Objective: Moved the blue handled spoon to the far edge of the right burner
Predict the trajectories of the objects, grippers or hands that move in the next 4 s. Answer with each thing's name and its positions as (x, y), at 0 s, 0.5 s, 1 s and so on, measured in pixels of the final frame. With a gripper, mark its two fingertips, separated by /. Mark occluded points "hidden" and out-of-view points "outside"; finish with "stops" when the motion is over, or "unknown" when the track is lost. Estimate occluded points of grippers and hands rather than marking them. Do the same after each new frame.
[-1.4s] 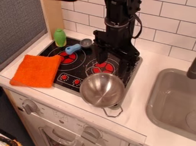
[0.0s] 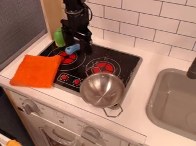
blue-handled spoon: (79, 46) (79, 46) (79, 45) (81, 48) (115, 31) (147, 51) (142, 63) (134, 66) (130, 69)
black robot gripper: (70, 46)/(87, 54) (70, 45)/(84, 51) (72, 45)/(82, 49) (76, 50)/(84, 54) (109, 34)/(117, 38) (141, 56)/(149, 60) (135, 69)/(145, 73) (127, 71)/(137, 75) (123, 73)/(134, 78)

